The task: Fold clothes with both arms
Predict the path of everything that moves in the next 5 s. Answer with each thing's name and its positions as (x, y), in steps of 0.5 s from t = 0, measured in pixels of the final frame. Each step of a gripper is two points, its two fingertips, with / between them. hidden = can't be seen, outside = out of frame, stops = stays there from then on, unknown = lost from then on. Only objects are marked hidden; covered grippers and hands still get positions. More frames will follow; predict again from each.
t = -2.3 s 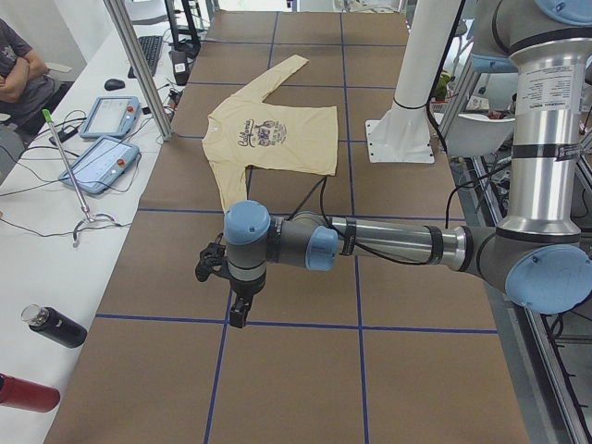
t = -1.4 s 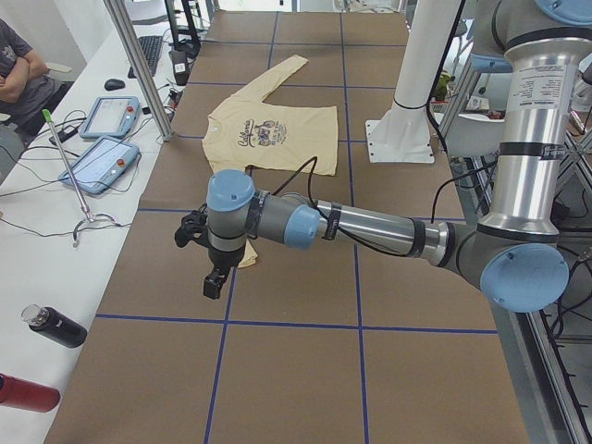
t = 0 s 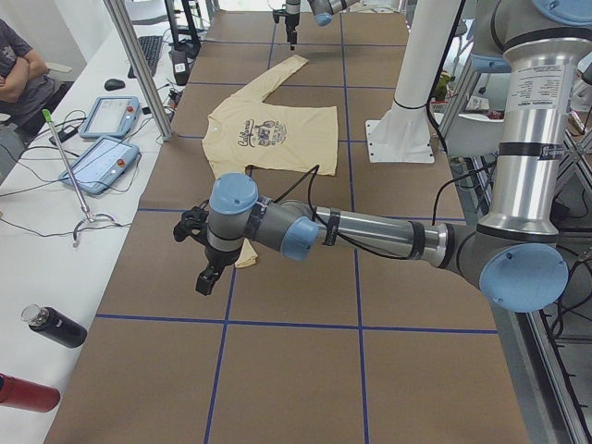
robot's right gripper: (293, 50)/(290, 43) (298, 57)/(294, 50) (300, 60)/(296, 53) (301, 61)/(298, 54) (301, 61)/(298, 56) (298, 60)/(298, 59) (296, 56)/(296, 56) (292, 53)/(292, 53) (273, 55)/(273, 55) (255, 60)/(255, 60) (241, 93)/(241, 93)

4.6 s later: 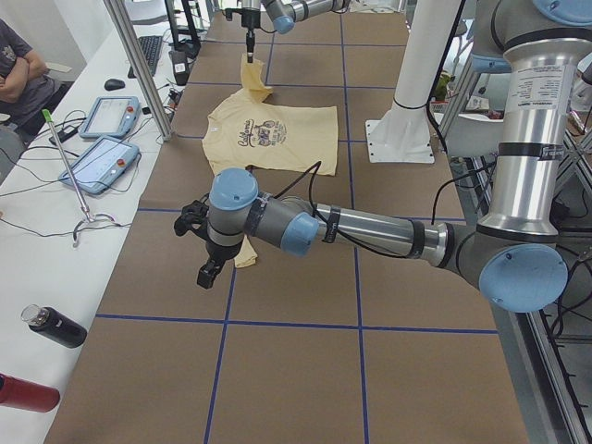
robot's left gripper: (209, 284)/(228, 257) (209, 286)/(228, 259) (209, 286)/(228, 259) (208, 285)/(227, 258) (207, 276)/(223, 248) (223, 256)/(232, 230) (239, 256)/(242, 232) (239, 263)/(240, 240) (240, 262)/(242, 241) (242, 263)/(243, 242) (245, 262)/(247, 243)
robot's right gripper: (250, 64)/(250, 64) (243, 104)/(243, 104) (247, 124)/(247, 124) (246, 132)/(245, 129) (243, 132)/(244, 125) (246, 117)/(249, 108) (253, 101)/(255, 92) (256, 96)/(258, 87) stops

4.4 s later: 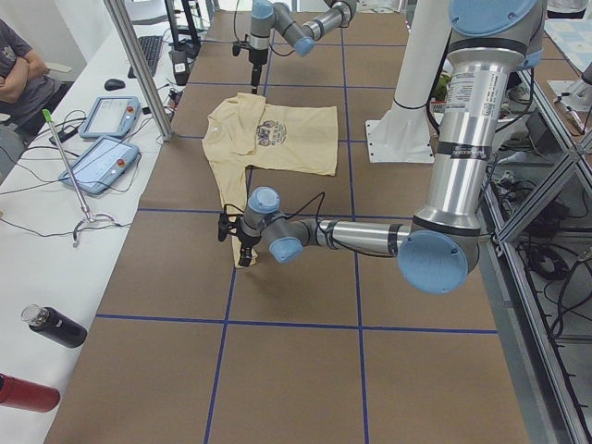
robot's left gripper: (241, 263)/(242, 242) (245, 263)/(246, 242) (246, 258)/(246, 247) (247, 243)/(247, 242) (239, 215)/(239, 215) (226, 162)/(226, 161) (232, 102)/(232, 101) (250, 83)/(250, 82) (255, 96)/(255, 95) (263, 95)/(263, 80) (266, 110)/(266, 89)
robot's right gripper: (255, 94)/(257, 85) (254, 93)/(257, 84) (254, 93)/(256, 84) (255, 87)/(257, 79) (269, 69)/(270, 59) (286, 57)/(284, 46) (293, 52)/(290, 41) (293, 51)/(291, 40) (292, 51)/(290, 40) stops

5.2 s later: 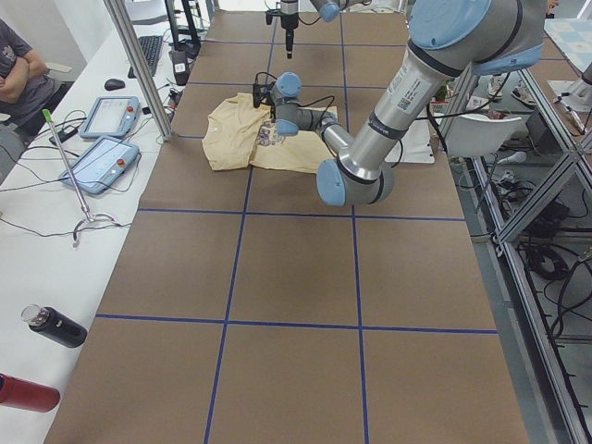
robot's left gripper: (271, 116)/(271, 96) (287, 119)/(286, 97) (291, 118)/(290, 96) (292, 117)/(291, 95) (292, 116)/(291, 94) (292, 115)/(292, 93) (293, 115)/(292, 92) (293, 117)/(292, 95) (305, 142)/(302, 121) (327, 165)/(323, 147) (331, 177)/(327, 160)
robot's right gripper: (290, 58)/(291, 49) (305, 84)/(306, 76) (323, 105)/(324, 95) (330, 112)/(330, 102) (331, 113)/(332, 105) (332, 112)/(332, 106) (333, 112)/(333, 107) (334, 108)/(334, 108) (334, 104)/(334, 104) (331, 102)/(331, 102) (328, 101)/(328, 101)

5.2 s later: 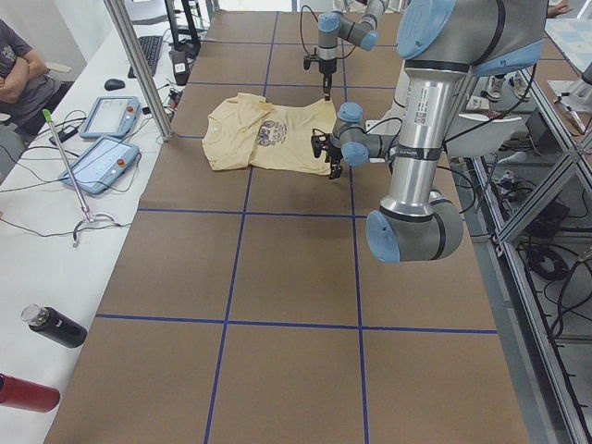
yellow long-sleeved shirt: (266, 134) (266, 134) (266, 134) (266, 134) (266, 134) (266, 134) (268, 134) (273, 134) (278, 133) (285, 133) (295, 132)
robot's left gripper: (331, 178)/(327, 162) (331, 178)/(328, 165) (330, 175)/(328, 165) (330, 176)/(328, 166) (331, 176)/(329, 167) (331, 176)/(329, 167) (331, 173)/(330, 168) (330, 170)/(330, 170) (336, 157)/(336, 157) (362, 150)/(362, 150) (369, 141)/(369, 141)
robot's right gripper: (328, 101)/(328, 100) (327, 100)/(327, 100) (326, 99)/(326, 99) (326, 100)/(326, 99) (325, 99)/(326, 99) (325, 99)/(325, 99) (325, 99)/(325, 99) (325, 99)/(325, 99) (329, 98)/(329, 98) (350, 92)/(350, 92) (348, 89)/(348, 89)

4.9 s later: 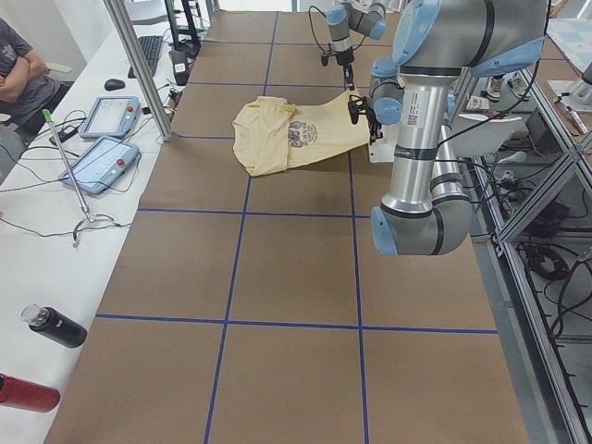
yellow long-sleeved shirt: (297, 132) (287, 133) (277, 134) (269, 135) stops
robot's left gripper: (372, 141)/(372, 141) (340, 134)/(340, 134) (286, 133)/(286, 133) (254, 147)/(254, 147) (248, 159)/(248, 159) (246, 161)/(246, 161) (245, 161)/(245, 161) (246, 157)/(246, 157) (248, 156)/(248, 148) (252, 157)/(253, 138) (254, 153)/(255, 134)
robot's right gripper: (353, 90)/(353, 90) (316, 78)/(316, 78) (277, 68)/(277, 68) (258, 78)/(258, 78) (251, 87)/(251, 87) (249, 90)/(249, 90) (248, 90)/(248, 90) (250, 92)/(250, 92) (250, 93)/(253, 90) (256, 93)/(261, 86) (278, 102)/(284, 96)

